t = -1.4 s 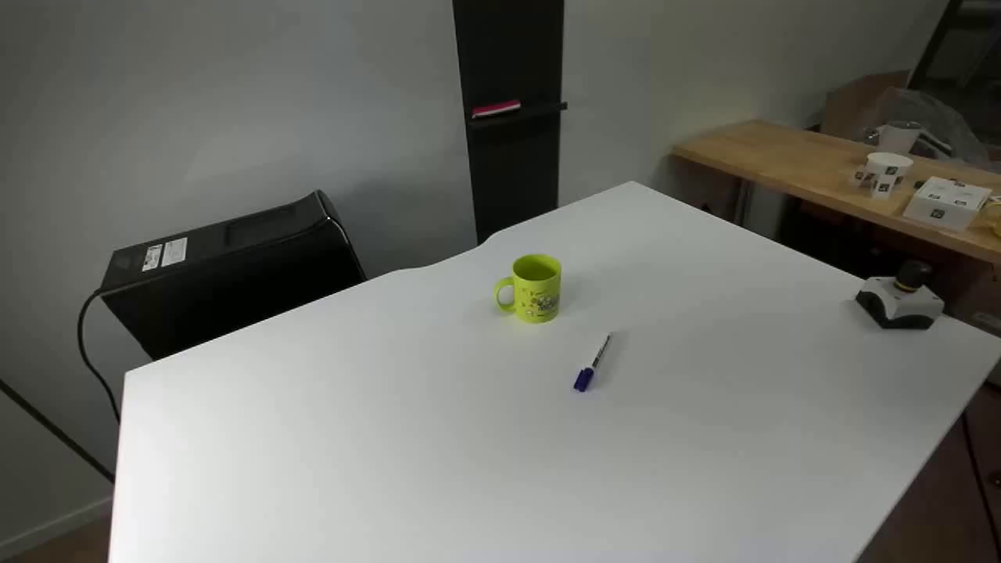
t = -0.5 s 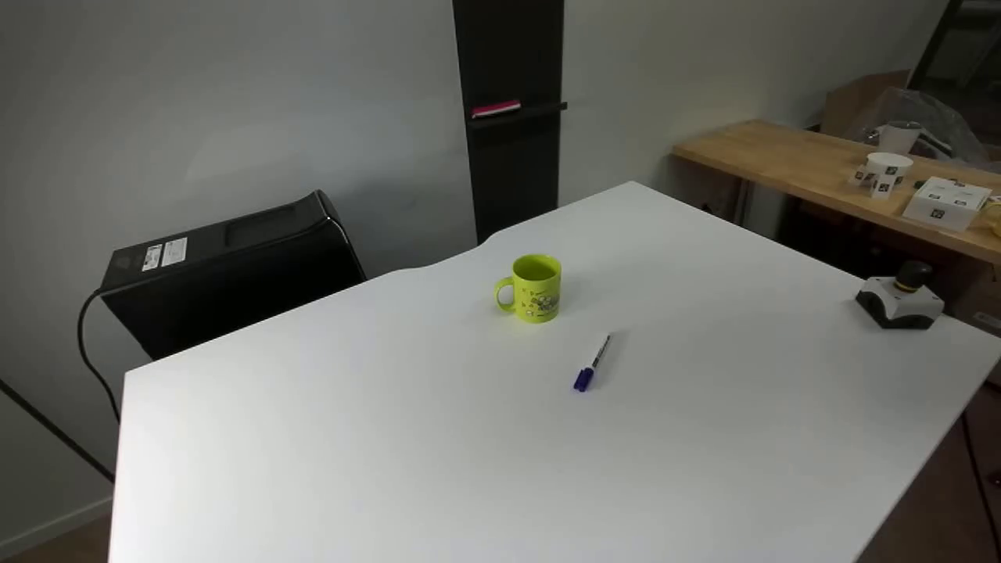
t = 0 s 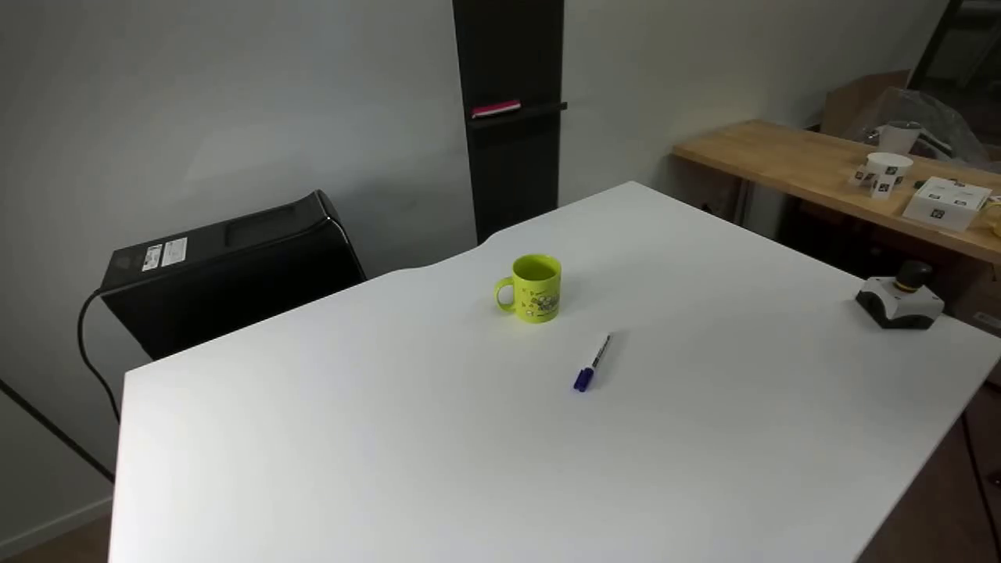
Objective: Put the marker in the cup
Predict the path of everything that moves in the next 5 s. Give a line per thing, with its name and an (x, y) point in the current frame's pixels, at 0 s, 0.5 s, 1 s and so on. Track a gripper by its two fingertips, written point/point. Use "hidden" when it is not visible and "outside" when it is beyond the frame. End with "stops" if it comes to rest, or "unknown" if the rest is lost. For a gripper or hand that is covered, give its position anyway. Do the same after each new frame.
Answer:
gripper: outside outside outside outside outside outside outside (782, 115)/(710, 123) (751, 188)/(687, 202) stops

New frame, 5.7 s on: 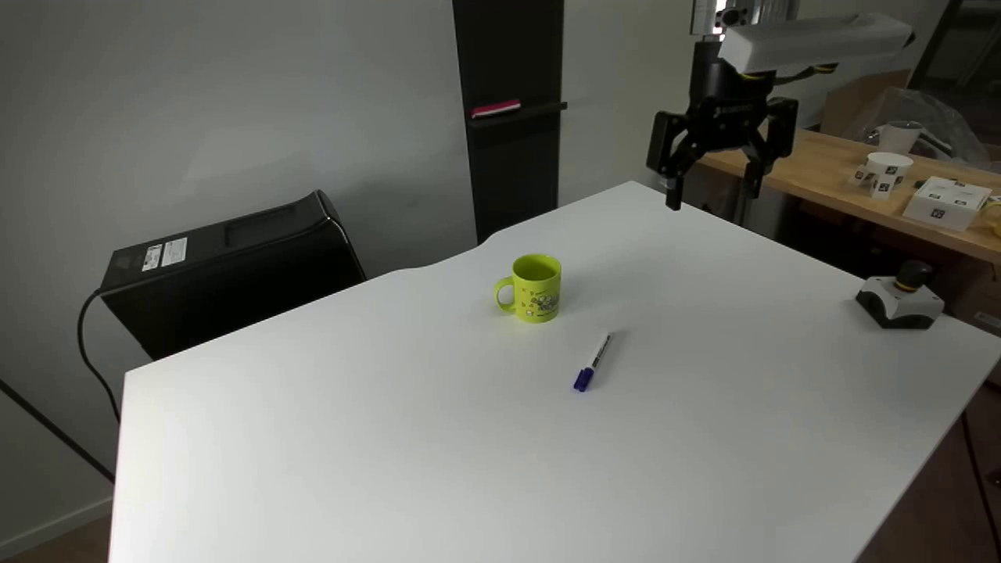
gripper: (744, 197)/(674, 207) (676, 247)/(608, 241) (627, 285)/(565, 278) (624, 321)/(567, 314) (625, 336)/(572, 327) (619, 343)/(568, 331) (618, 351)/(568, 337) (613, 351)/(572, 338) (608, 334)/(592, 329) (612, 317)/(610, 316) (607, 325)/(581, 317)

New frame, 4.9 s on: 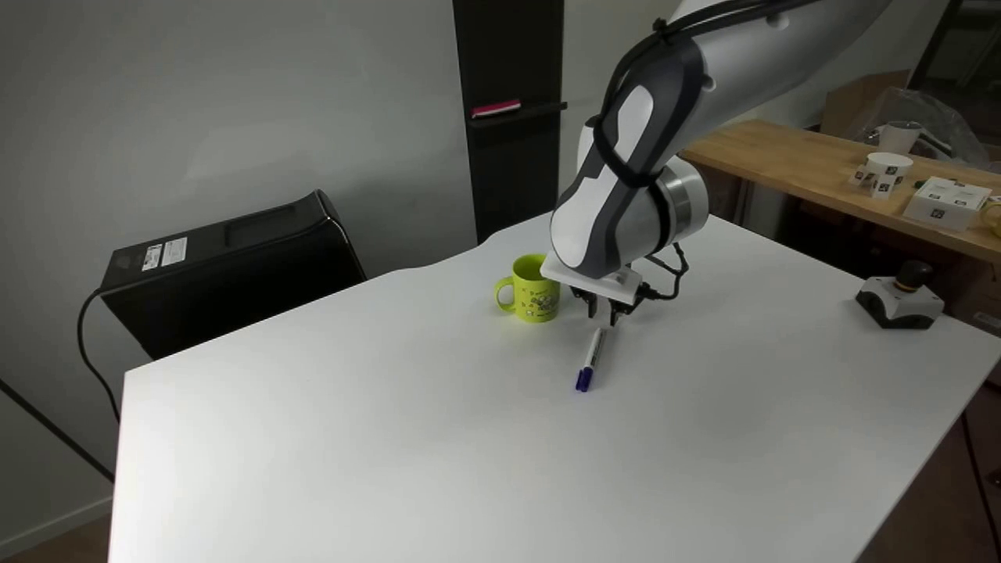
white marker with blue cap: (590, 360) (590, 360) (590, 360) (588, 359) (584, 358) (588, 341) (586, 300) (575, 244) (573, 210) (563, 212) (564, 222)
gripper: (612, 322)/(592, 315) (598, 334)/(553, 322) (598, 348)/(547, 337) (613, 363)/(562, 352) (597, 359)/(573, 353) (599, 340)/(589, 338) (598, 303)/(589, 300) (586, 245)/(576, 242) (582, 201)/(573, 199) (568, 206)/(559, 205) (572, 218)/(563, 217)

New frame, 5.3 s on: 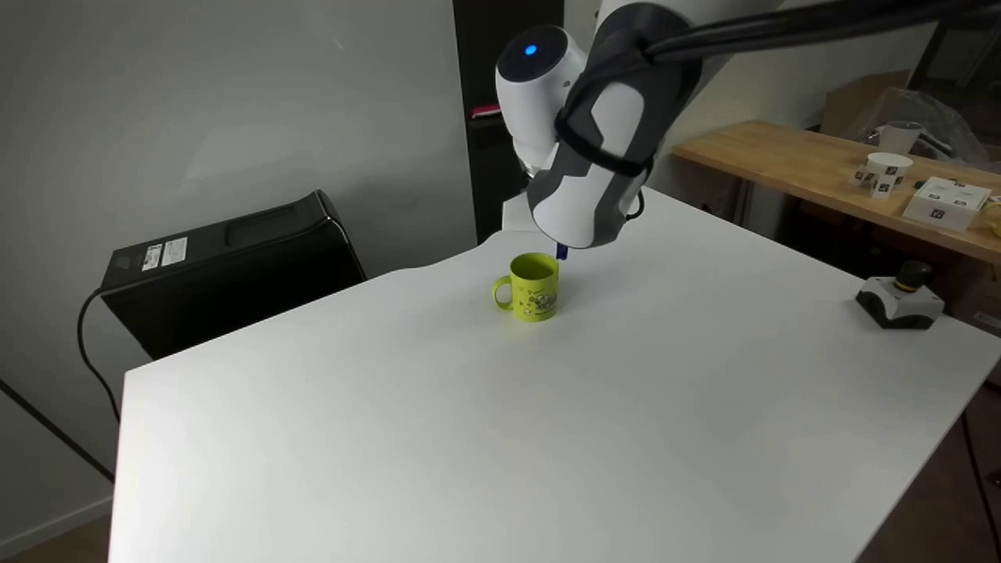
white marker with blue cap: (565, 227) (555, 226) (550, 228) (558, 245) (558, 254) (556, 257) (554, 259) (555, 263) stops
lime green mug: (529, 288) (529, 288) (529, 288) (541, 284) (548, 282) stops
gripper: (569, 219)/(560, 219) (550, 214)/(540, 214) (555, 223)/(546, 223) (563, 228)/(555, 228) (565, 225)/(556, 225) (565, 241)/(556, 241) (565, 239)/(557, 238) (567, 240)/(559, 240) (575, 239)/(554, 239) (585, 239)/(542, 239) (531, 241)/(480, 244)

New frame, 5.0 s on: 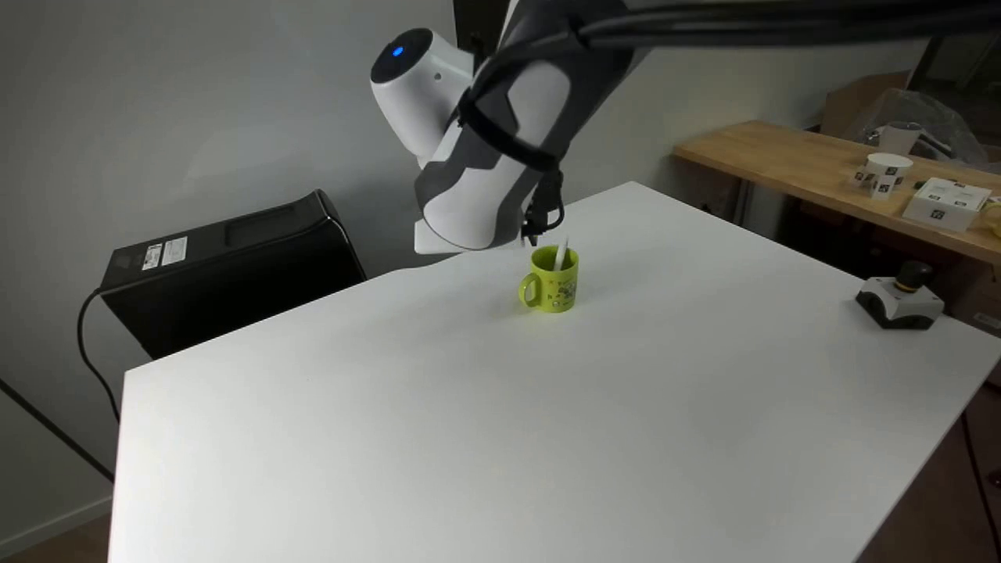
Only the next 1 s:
gripper: (531, 241)/(480, 244) (527, 226)/(465, 239) (576, 244)/(507, 268)

